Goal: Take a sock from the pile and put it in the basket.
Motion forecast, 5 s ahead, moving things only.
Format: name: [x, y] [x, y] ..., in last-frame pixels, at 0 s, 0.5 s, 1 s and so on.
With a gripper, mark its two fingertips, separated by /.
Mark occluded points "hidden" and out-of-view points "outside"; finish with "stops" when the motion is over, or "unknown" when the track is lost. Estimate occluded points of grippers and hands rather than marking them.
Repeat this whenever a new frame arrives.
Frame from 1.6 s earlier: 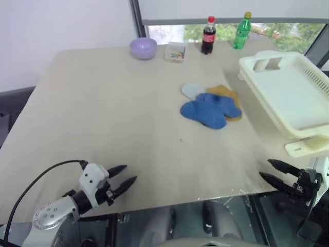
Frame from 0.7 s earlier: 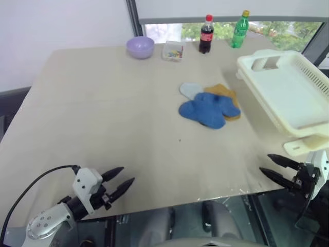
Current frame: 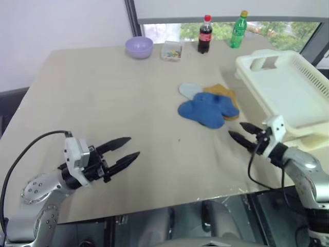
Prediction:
blue sock: [201, 114] [197, 114] [193, 115] [188, 142] [184, 154] [180, 159] stops
blue sock: [216, 104] [214, 103] [212, 103] [212, 103] [212, 103] [212, 103] [212, 103] [212, 103] [211, 103] stops
left gripper: [131, 137]/[140, 152] [134, 137]/[143, 151] [137, 137]/[146, 150] [138, 136]/[147, 150] [139, 137]/[147, 150] [140, 138]/[148, 151] [140, 139]/[148, 152] [145, 135]/[152, 148] [151, 130]/[158, 143] stops
right gripper: [240, 122]/[228, 131] [224, 124]/[217, 130] [209, 126]/[206, 129] [204, 157]/[202, 159] [207, 160]/[205, 162] [207, 153]/[205, 158] [214, 143]/[210, 152] [232, 114]/[227, 118] [230, 111]/[228, 113] [229, 109]/[227, 111] [228, 107]/[226, 110]

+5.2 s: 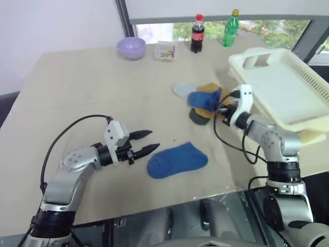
blue sock: [206, 100] [194, 108] [182, 116] [176, 126] [182, 125] [185, 125] [187, 126] [188, 127] [186, 127] [185, 127] [184, 126]
left gripper: [153, 131]/[160, 144] [153, 132]/[160, 144] [153, 133]/[160, 145] [153, 133]/[160, 145] [154, 128]/[162, 140] [161, 125]/[166, 133] [169, 122]/[171, 126] [173, 118]/[174, 121] [173, 115]/[173, 119] [173, 114]/[173, 117] [171, 114]/[170, 117]
right gripper: [218, 107]/[217, 109] [199, 114]/[197, 116] [179, 122]/[177, 124] [174, 130]/[172, 132] [196, 123]/[194, 125] [200, 124]/[198, 126] [200, 128]/[198, 130] stops

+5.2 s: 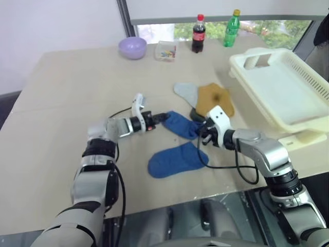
blue sock: [183, 126] [175, 125] [174, 148] [178, 153] [178, 154] [177, 157] [179, 161] [180, 161] [177, 162] stops
left gripper: [169, 114]/[169, 117] [154, 119]/[155, 122] [148, 143]/[150, 146] [152, 153]/[154, 155] [152, 155]/[154, 157] [150, 159]/[152, 161] [153, 162]/[155, 163] [156, 162]/[158, 164] [153, 164]/[166, 170] [143, 157]/[154, 158] [157, 166]/[169, 170]
right gripper: [198, 129]/[196, 131] [201, 121]/[199, 124] [204, 148]/[202, 150] [208, 147]/[206, 149] [207, 147]/[206, 149] [207, 151]/[205, 153] [220, 135]/[207, 149] [184, 145]/[181, 162] [184, 154]/[182, 159] stops

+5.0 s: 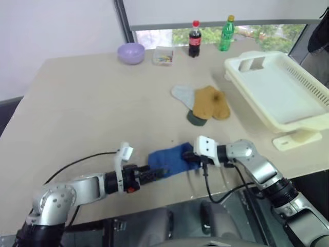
blue sock: [176, 161] [175, 158] [179, 157] [183, 155] [184, 154] [178, 156] [177, 157] [181, 156] [190, 155] [195, 159] [196, 159]
blue sock: [176, 160] [175, 157] [178, 155] [181, 152] [183, 151] [179, 154] [178, 155] [182, 154] [190, 154] [195, 158] [197, 158]
left gripper: [157, 166]/[169, 170] [170, 166]/[176, 167] [174, 162]/[179, 163] [178, 157]/[181, 159] [177, 156]/[181, 158] [167, 153]/[171, 154] [164, 155]/[169, 156] [167, 154]/[170, 156] [181, 147]/[183, 148] [187, 145]/[190, 143] [191, 147]/[194, 147]
right gripper: [183, 153]/[181, 157] [182, 152]/[181, 155] [183, 151]/[181, 155] [183, 150]/[181, 154] [183, 150]/[181, 153] [183, 150]/[181, 153] [182, 150]/[181, 153] [182, 150]/[180, 153] [187, 145]/[185, 157] [202, 136]/[198, 163] [221, 135]/[213, 156]

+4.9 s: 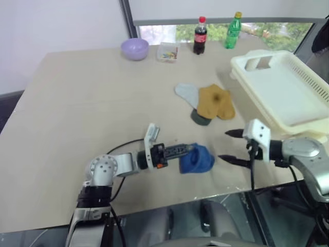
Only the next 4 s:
blue sock: [196, 159] [197, 159] [197, 159] [202, 151] [226, 131] [268, 108] [297, 102] [302, 109] [304, 112]
blue sock: [196, 158] [197, 158] [197, 158] [202, 150] [226, 130] [268, 108] [297, 102] [302, 108] [304, 111]
left gripper: [191, 148]/[194, 147] [192, 147]/[195, 145] [191, 147]/[194, 145] [181, 136]/[188, 147] [185, 131]/[193, 153] [198, 122]/[207, 146] [201, 116]/[211, 140] [196, 111]/[208, 134] [188, 107]/[201, 128]
right gripper: [225, 133]/[217, 156] [205, 142]/[193, 156] [201, 150]/[196, 158] [206, 146]/[204, 150] [230, 127]/[228, 130] [274, 105]/[271, 108] [299, 94]/[296, 100] [298, 86]/[294, 100] [286, 80]/[268, 97]

